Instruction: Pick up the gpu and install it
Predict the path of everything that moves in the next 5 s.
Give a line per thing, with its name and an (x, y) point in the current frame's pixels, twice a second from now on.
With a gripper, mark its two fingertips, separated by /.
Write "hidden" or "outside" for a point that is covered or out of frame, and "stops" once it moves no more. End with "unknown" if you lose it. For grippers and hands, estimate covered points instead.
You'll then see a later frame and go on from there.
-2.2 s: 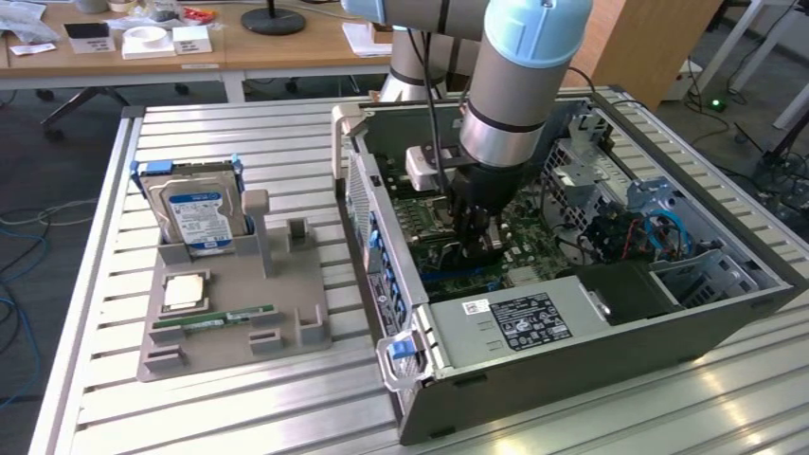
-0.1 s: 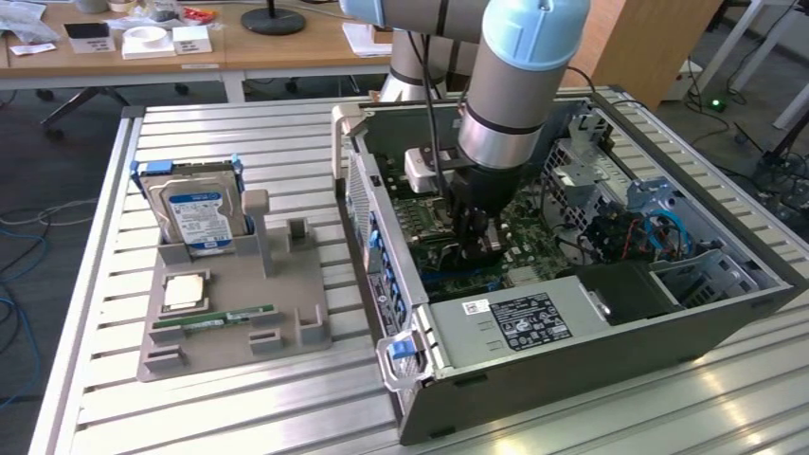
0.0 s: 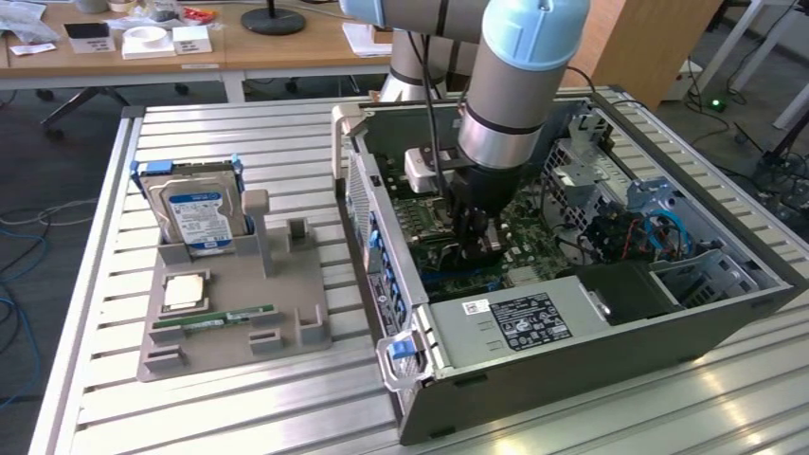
gripper: (456, 252)/(460, 262) (455, 253)/(459, 263) (455, 253)/(459, 263) (455, 254)/(459, 264) (455, 254)/(459, 264) (455, 254)/(459, 264) (453, 250)/(460, 267) (452, 246)/(462, 270) (451, 243)/(463, 272) (452, 240)/(464, 269) (454, 233)/(467, 262)

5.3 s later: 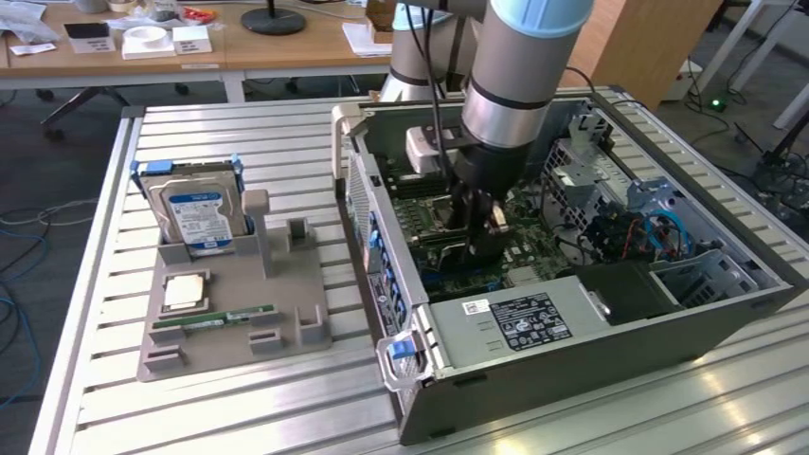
gripper: (455, 229)/(468, 258) (457, 223)/(470, 251) (460, 215)/(473, 244) (462, 207)/(475, 236) (464, 199)/(478, 229) (466, 192)/(480, 222) (468, 186)/(483, 215) (469, 182)/(484, 211) stops

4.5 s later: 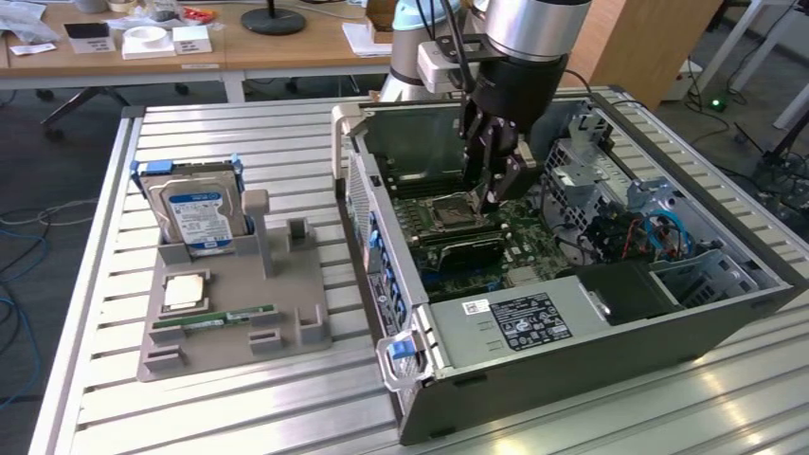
gripper: (469, 182)/(484, 211) (470, 186)/(482, 208) (473, 193)/(478, 203) (476, 197)/(476, 198) (476, 197)/(476, 198) (476, 198)/(476, 198) (474, 203)/(474, 204) stops

